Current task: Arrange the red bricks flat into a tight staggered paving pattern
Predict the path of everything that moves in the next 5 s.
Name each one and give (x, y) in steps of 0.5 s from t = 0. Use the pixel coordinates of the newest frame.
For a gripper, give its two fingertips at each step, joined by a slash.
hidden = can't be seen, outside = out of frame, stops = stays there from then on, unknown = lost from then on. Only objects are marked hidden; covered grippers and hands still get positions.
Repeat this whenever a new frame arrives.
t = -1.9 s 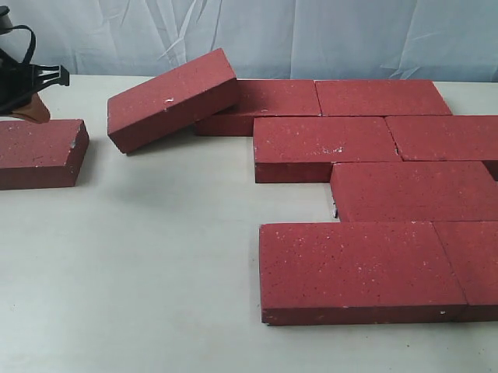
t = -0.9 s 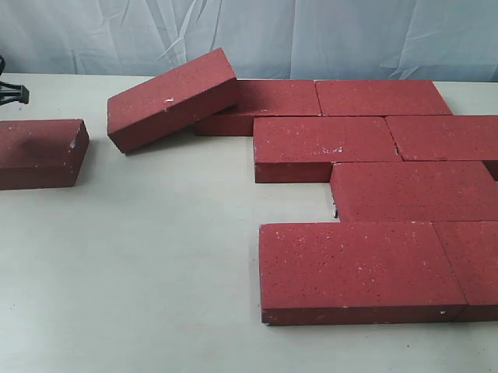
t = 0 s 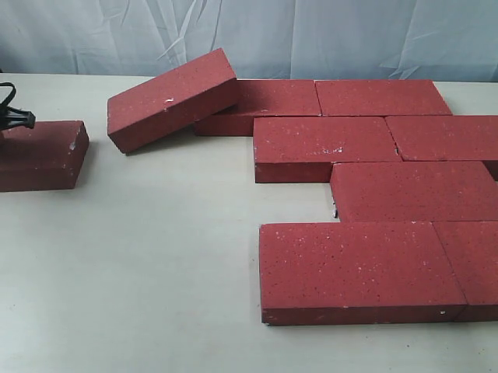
red brick: (9, 155) (22, 174) (42, 188) (91, 185) (100, 185) (100, 186) (100, 186) (100, 186) (121, 189) (143, 193) (156, 196)
robot's left gripper: outside (2, 162)/(2, 162) (42, 178)/(42, 178) (101, 171)/(101, 171) (93, 144)/(93, 144) (10, 136)/(11, 136) (5, 158)/(5, 158) (17, 168)/(17, 168) (50, 160)/(51, 160) (79, 158)/(79, 158) (88, 165)/(88, 165)

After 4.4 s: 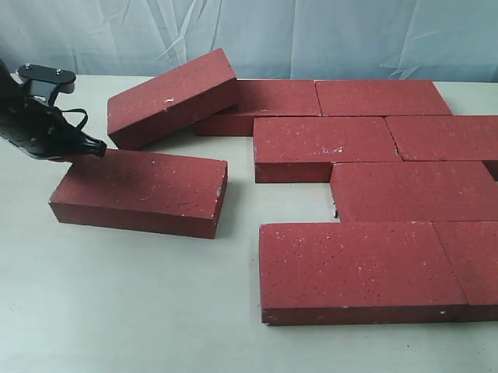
red brick: (141, 192) (153, 195) (168, 199) (175, 201) stops
robot's left gripper: (76, 158)/(77, 158) (87, 164)/(87, 164) (108, 167)/(109, 167) (84, 164)/(84, 164) (79, 145)/(79, 145) (165, 170)/(165, 170) (203, 211)/(203, 212) (217, 244)/(217, 244) (226, 239)/(226, 240) (233, 240)/(233, 240) (238, 210)/(238, 211)

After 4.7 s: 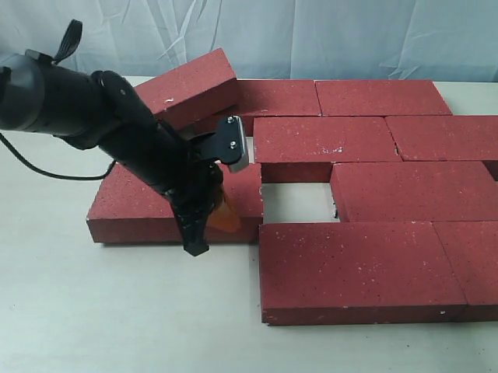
red brick: (177, 202) (177, 202) (177, 202) (176, 203) (175, 203) (175, 203) (175, 203) (182, 203) (215, 204) (242, 203) (256, 202)
robot's left gripper: (236, 231)/(236, 232) (222, 170)/(222, 170) (186, 173)/(186, 174) (198, 197)/(198, 197) (188, 160)/(188, 160) (62, 127)/(62, 127) (67, 178)/(67, 178) (95, 204)/(96, 204) (133, 208)/(133, 208) (157, 201)/(157, 201) (183, 216)/(183, 216)

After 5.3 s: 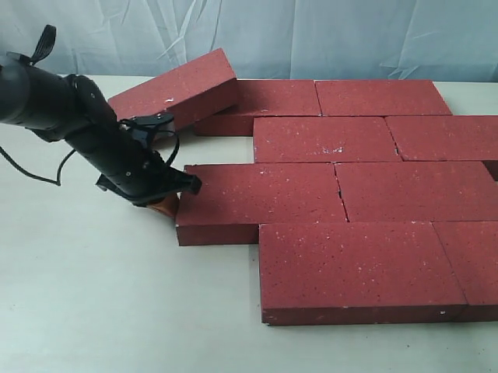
red brick with white chip: (173, 101) (173, 101) (173, 101) (173, 101) (173, 101) (173, 101) (173, 101) (180, 106) (187, 119) (187, 130) (185, 132)
robot's left gripper: (179, 214)/(179, 214) (133, 175)/(133, 175) (110, 119)/(111, 119) (103, 92)/(103, 92) (118, 34)/(118, 34) (146, 36)/(146, 36) (159, 62)/(159, 62) (168, 80)/(168, 80) (179, 89)/(180, 89) (174, 89)/(174, 89) (189, 57)/(189, 57)

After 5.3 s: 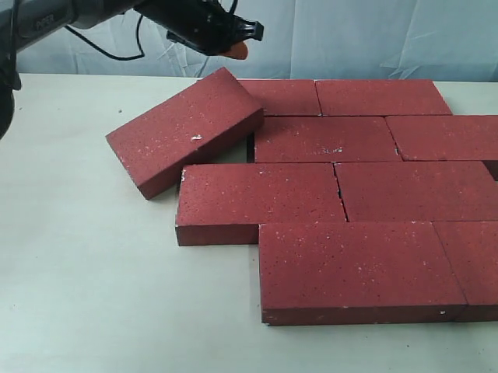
red brick with white chip: (185, 132) (185, 132) (159, 138) (132, 145) (123, 146) (119, 146) (119, 146) (120, 148) (122, 153) (124, 158) (124, 159)
robot's left gripper: (245, 56)/(245, 56) (273, 75)/(273, 75) (252, 116)/(252, 116) (219, 143)/(219, 143) (201, 127)/(201, 128) (187, 89)/(187, 90) (145, 70)/(145, 70) (169, 94)/(169, 94) (178, 109)/(178, 109) (180, 115)/(180, 115) (183, 113)/(183, 113)

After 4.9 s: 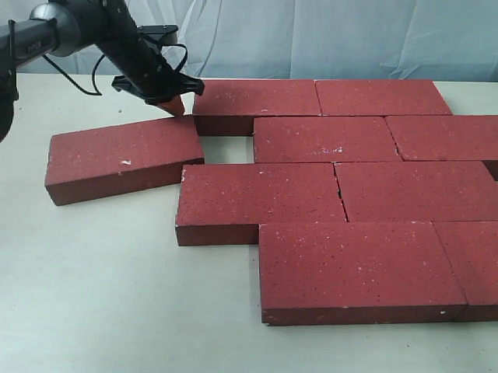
robot's left gripper: (182, 113)/(182, 113) (183, 106)/(183, 106) (152, 86)/(153, 86) (133, 74)/(133, 74) (100, 143)/(100, 143) (62, 178)/(62, 178) (67, 209)/(67, 209) (41, 206)/(41, 206) (11, 190)/(11, 190) (77, 140)/(77, 140) (145, 123)/(145, 123)

